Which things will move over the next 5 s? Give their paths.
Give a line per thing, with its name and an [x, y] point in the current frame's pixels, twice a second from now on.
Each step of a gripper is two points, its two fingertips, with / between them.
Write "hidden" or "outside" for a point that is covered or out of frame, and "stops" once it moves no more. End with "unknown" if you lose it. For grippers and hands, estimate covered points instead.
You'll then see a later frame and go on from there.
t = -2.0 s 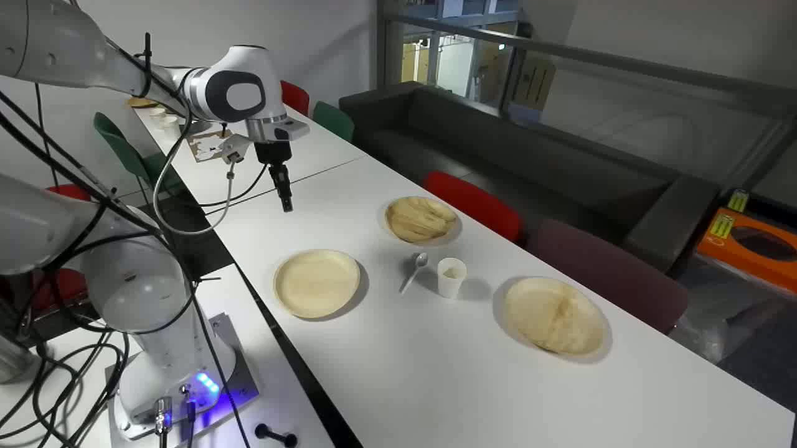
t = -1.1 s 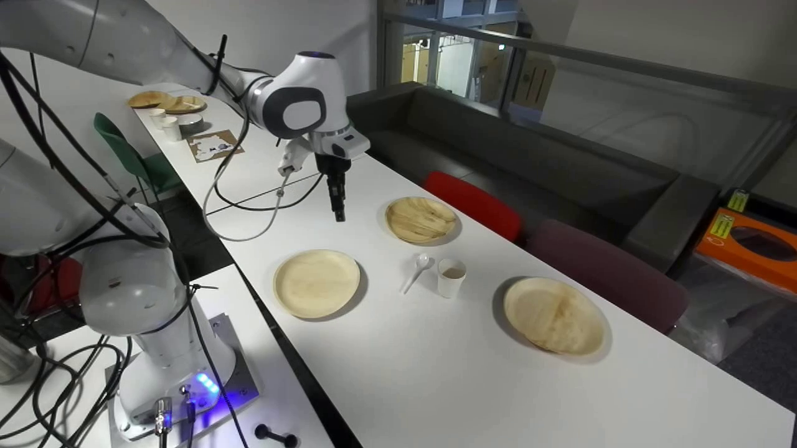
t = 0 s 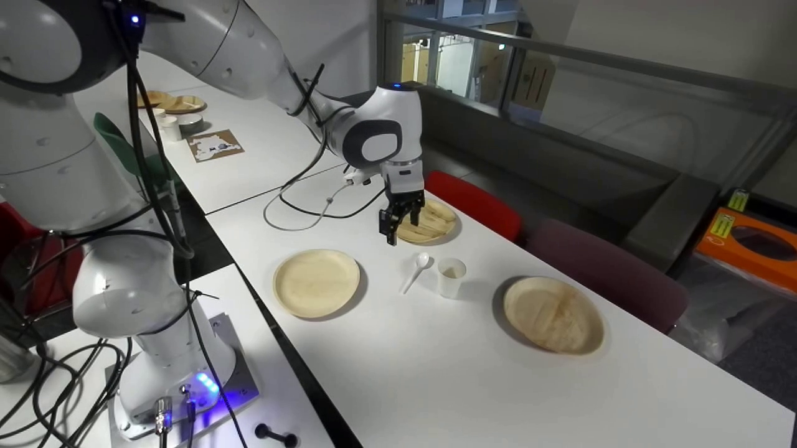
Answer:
gripper: [395, 245]/[415, 226] [404, 240]/[424, 219] [432, 253]/[458, 235] [434, 266]/[460, 250] [425, 268]/[452, 255] [429, 272]/[454, 261] [433, 274]/[456, 265] [434, 276]/[455, 267] [436, 280]/[452, 273] [438, 278]/[452, 272] [445, 276]/[446, 276]

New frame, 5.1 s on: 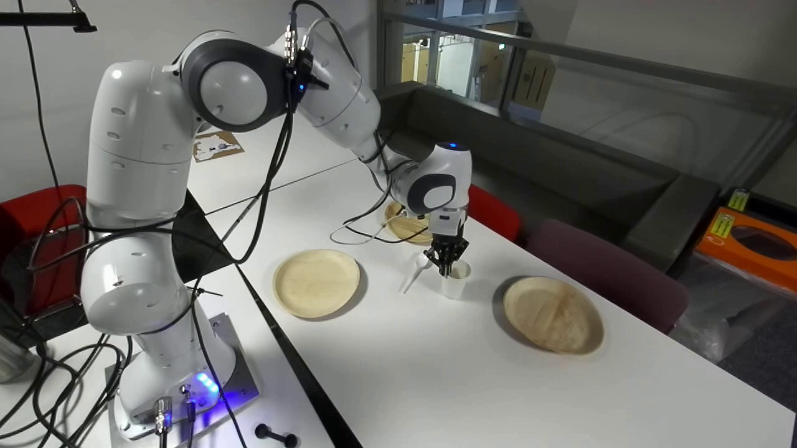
gripper: [445, 276]/[446, 275] [442, 276]/[448, 274] [442, 275]/[447, 274] [442, 275]/[447, 273] [442, 275]/[447, 273] [443, 275]/[446, 274] [444, 274]/[445, 274] [444, 274]/[446, 273] [445, 274]/[446, 273] [443, 271]/[444, 271] [469, 262]/[469, 261]

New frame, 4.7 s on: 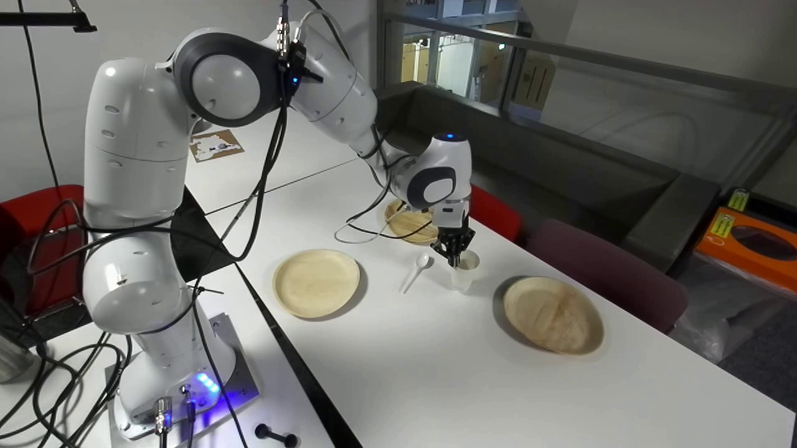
white paper cup: [463, 269] [467, 271] [457, 277] [452, 282] [447, 278] [471, 265] [445, 267] [443, 270] [458, 274] [458, 277] [465, 262]
white paper cup: [462, 273] [466, 275] [456, 281] [451, 286] [445, 282] [471, 269] [443, 271] [441, 274] [456, 278] [457, 281] [464, 266]
gripper: [453, 267]/[454, 267] [458, 268]/[459, 267] [448, 274]/[448, 274] [443, 277]/[444, 277] [437, 274]/[438, 274] [461, 263]/[462, 262] [435, 263]/[436, 263] [435, 266]/[436, 266] [450, 272]/[451, 272] [450, 274]/[451, 274] [455, 260]/[456, 260]

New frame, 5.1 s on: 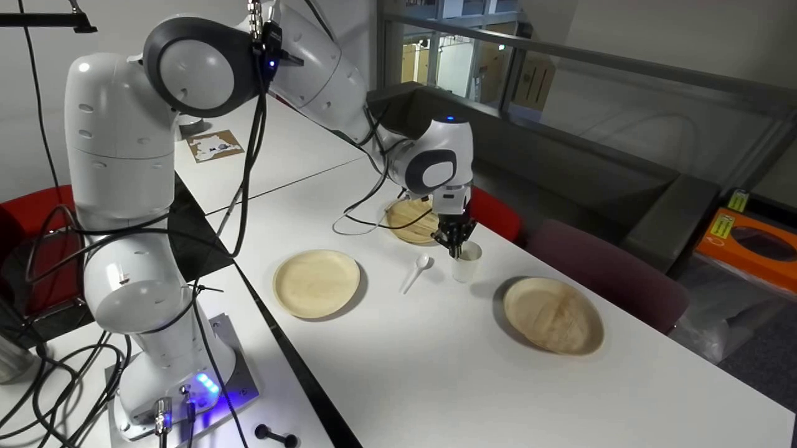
white paper cup: [466, 260] [464, 262] [478, 233] [487, 265] [467, 269] [445, 267] [430, 279] [422, 289] [437, 287] [450, 284] [453, 276]
white paper cup: [464, 264] [462, 266] [478, 236] [488, 269] [469, 272] [445, 270] [429, 283] [420, 293] [435, 291] [450, 288] [453, 281]
brown wooden plate: [553, 316] [553, 316] [553, 316] [567, 313] [578, 314] stops
gripper: [456, 258]/[457, 257] [450, 267]/[451, 267] [466, 223]/[467, 223] [484, 280]/[485, 279] [453, 285]/[453, 284] [450, 258]/[451, 258] [410, 282]/[411, 282] [418, 284]/[418, 284] [449, 275]/[449, 274] [439, 282]/[439, 282] [438, 279]/[438, 278]

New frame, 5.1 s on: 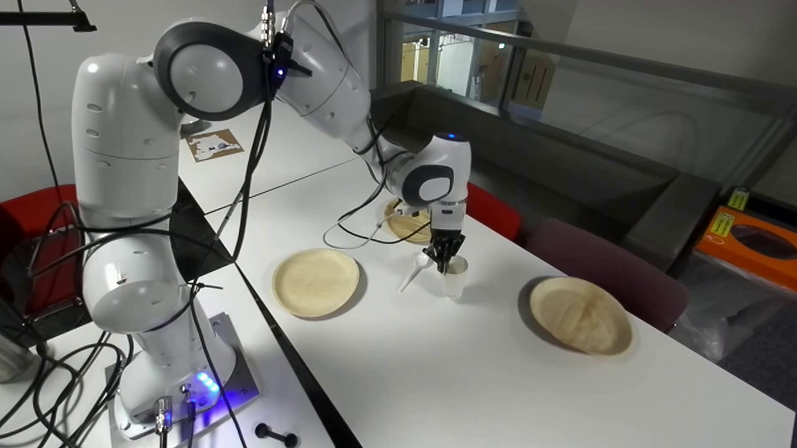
white paper cup: [453, 274] [466, 240] [448, 241] [428, 245] [410, 256] [399, 309] [405, 327] [442, 340] [464, 325] [463, 306] [447, 281]
white paper cup: [453, 279] [466, 244] [447, 246] [427, 250] [407, 261] [396, 313] [401, 331] [439, 345] [462, 330] [461, 311] [440, 295]
gripper: [443, 273]/[444, 273] [455, 242]/[455, 241] [446, 181]/[446, 180] [391, 182]/[391, 182] [403, 254]/[404, 254] [401, 310]/[401, 310] [399, 314]/[399, 314] [445, 328]/[445, 328] [464, 309]/[464, 309] [465, 296]/[465, 296] [448, 272]/[448, 272]

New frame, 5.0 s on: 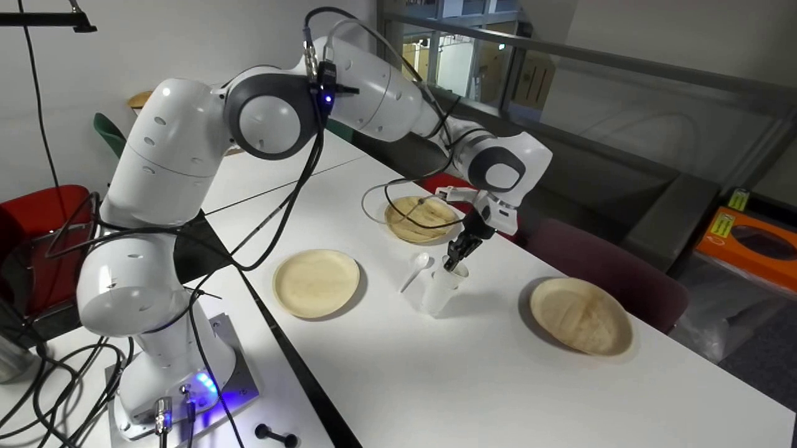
white paper cup: [447, 281] [447, 252] [482, 252] [520, 265] [498, 299] [511, 296] [500, 289] [505, 294] stops
white paper cup: [440, 295] [416, 287] [407, 292] stops
gripper: [448, 272]/[448, 272] [442, 248]/[443, 248] [470, 247]/[471, 247] [505, 263]/[506, 263] [484, 291]/[485, 291] [498, 289]/[499, 289] [487, 282]/[487, 282] [494, 289]/[495, 288] [488, 288]/[501, 286] [491, 256]/[518, 243] [429, 259]/[453, 246]

